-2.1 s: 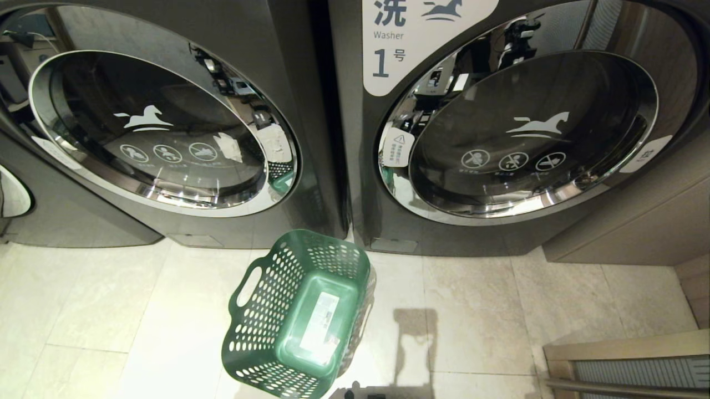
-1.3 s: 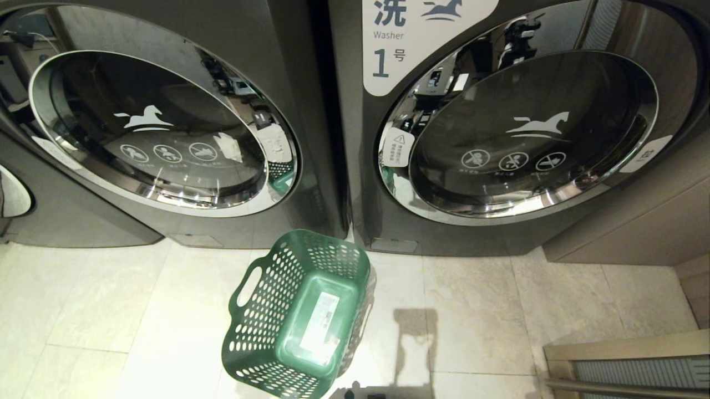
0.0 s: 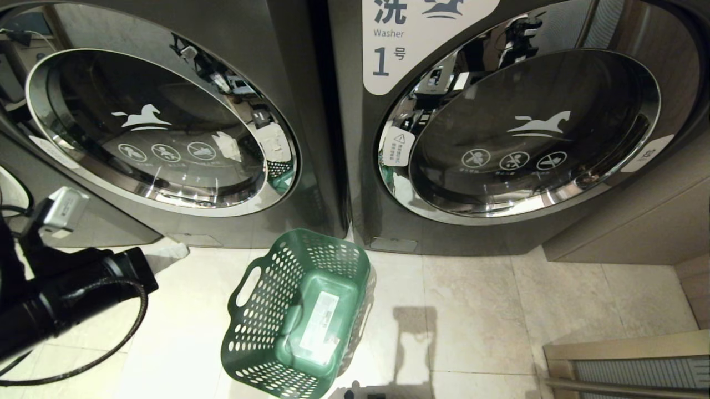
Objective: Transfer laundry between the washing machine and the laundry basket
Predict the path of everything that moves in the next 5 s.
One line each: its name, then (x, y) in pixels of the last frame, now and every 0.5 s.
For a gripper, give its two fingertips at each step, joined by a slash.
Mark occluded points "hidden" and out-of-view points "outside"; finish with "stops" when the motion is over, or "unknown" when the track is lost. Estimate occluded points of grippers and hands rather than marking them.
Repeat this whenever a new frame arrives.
robot's left gripper: (180, 243)/(182, 242) (207, 249)/(208, 248) (216, 224)/(228, 223) (220, 186)/(246, 188) (234, 185)/(258, 193) (239, 172)/(265, 187) (245, 163)/(271, 180) (247, 151)/(273, 168) (253, 145)/(279, 163) (260, 143)/(287, 161) (261, 144)/(288, 161)

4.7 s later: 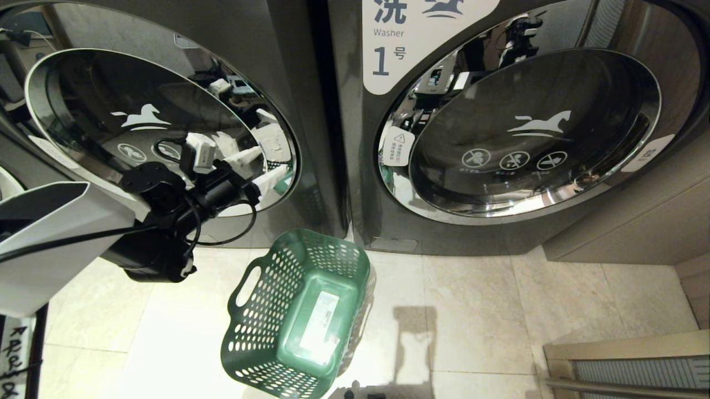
robot's left gripper: (261, 143)/(288, 160) (260, 143)/(287, 160) (255, 141)/(284, 157) (258, 135)/(286, 150) (267, 140)/(294, 155) (272, 137)/(299, 153) (279, 139)/(303, 156) (290, 138)/(313, 155) (299, 142)/(319, 162) (300, 147)/(318, 166) (301, 152)/(319, 172)

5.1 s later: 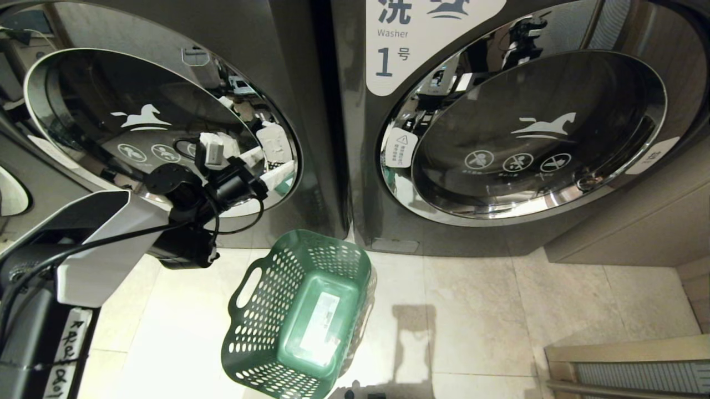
round glass washing machine door: (142, 114) (143, 117) (142, 119) (137, 124) (133, 127) (136, 123) (131, 129) (121, 143) (109, 162) (91, 201) (74, 241)
robot's left gripper: (301, 152)/(319, 172) (303, 160)/(320, 182) (299, 160)/(317, 181) (276, 163)/(295, 181) (263, 173)/(282, 189) (238, 165)/(262, 175) (215, 161)/(244, 171) outside outside stops

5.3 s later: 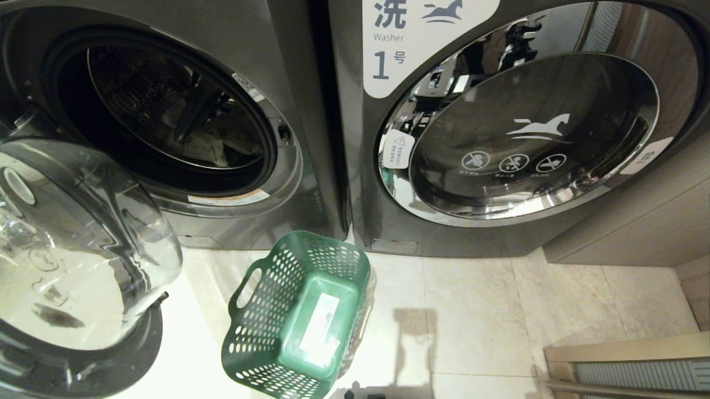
round glass washing machine door: (64, 262) (61, 266) (57, 269) (55, 272) (55, 271) (53, 273) (44, 277) (33, 279) (23, 278) (16, 275) (10, 272)

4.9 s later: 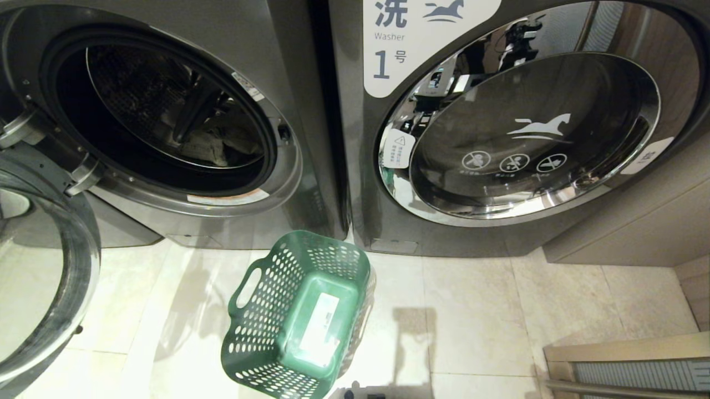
robot's left gripper: outside outside outside (11, 236)/(15, 236) (70, 352)/(73, 352) outside outside outside stops

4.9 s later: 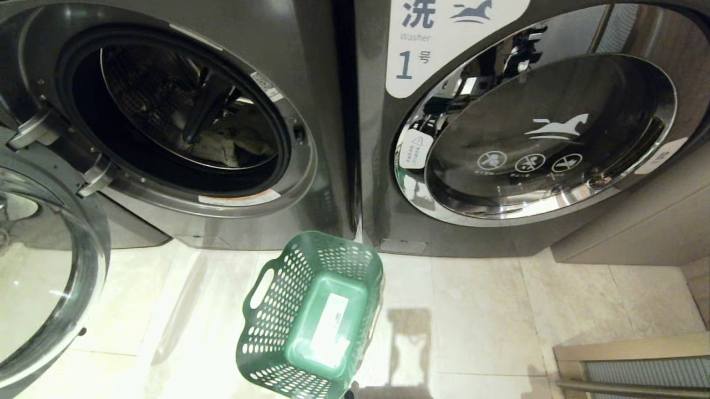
round glass washing machine door: (18, 270) (45, 266) (59, 262) (64, 260) (64, 260) (64, 260) (64, 260) (93, 231) (167, 197) (245, 169) (322, 142)

